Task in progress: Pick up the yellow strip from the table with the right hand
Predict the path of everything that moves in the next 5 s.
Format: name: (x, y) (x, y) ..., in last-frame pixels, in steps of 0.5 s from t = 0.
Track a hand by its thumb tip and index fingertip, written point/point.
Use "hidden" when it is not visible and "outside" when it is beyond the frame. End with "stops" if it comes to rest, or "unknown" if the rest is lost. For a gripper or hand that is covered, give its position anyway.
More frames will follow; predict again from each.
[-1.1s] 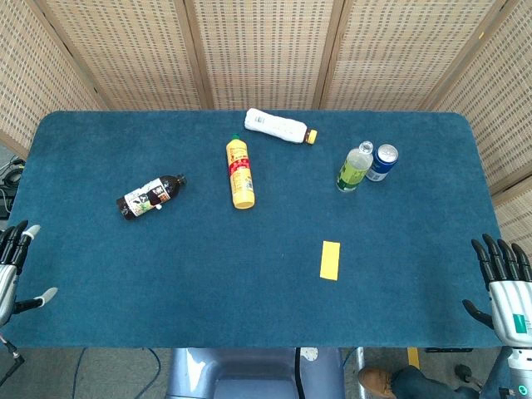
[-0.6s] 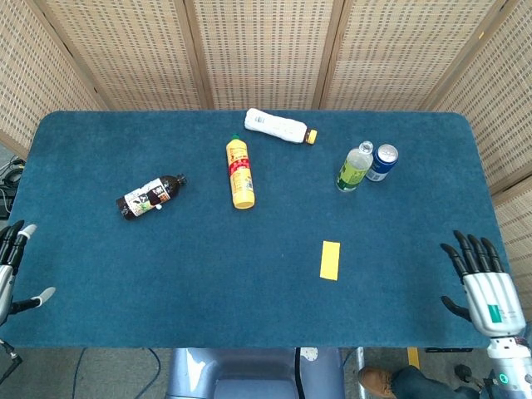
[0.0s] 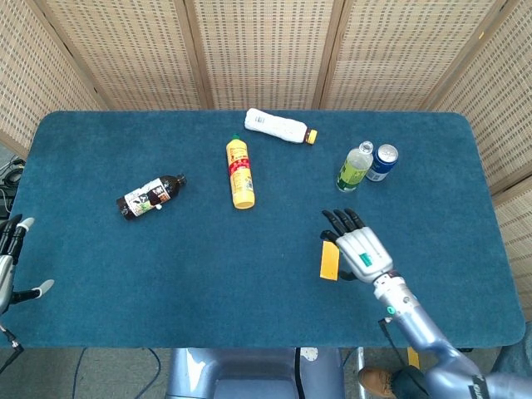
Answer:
left robot hand: (52, 281)/(32, 219) (57, 279)/(39, 218) (59, 279)/(42, 218) stops
right robot hand: (340, 273)/(322, 236) (317, 281)/(300, 250) (320, 283)/(305, 253) (329, 279)/(316, 251) (339, 274)/(328, 246) (337, 282)/(325, 258) (332, 280)/(321, 257) (332, 278)/(324, 260) (332, 277)/(325, 262) (330, 273)/(323, 263) (327, 271)/(322, 263)

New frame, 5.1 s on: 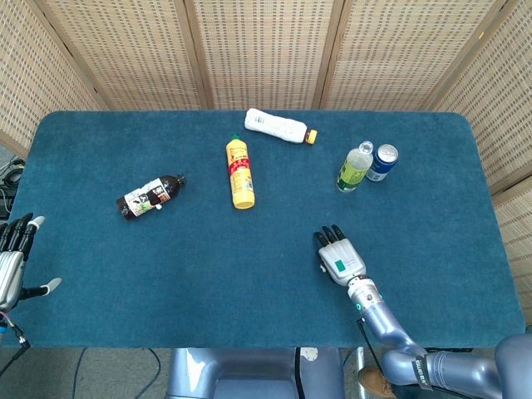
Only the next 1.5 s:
yellow strip: (329, 259) (330, 241) (314, 240) (282, 268)
right robot hand: (326, 270)/(322, 263) (326, 250)/(323, 244) (312, 247)/(309, 240) (282, 275)/(279, 268)

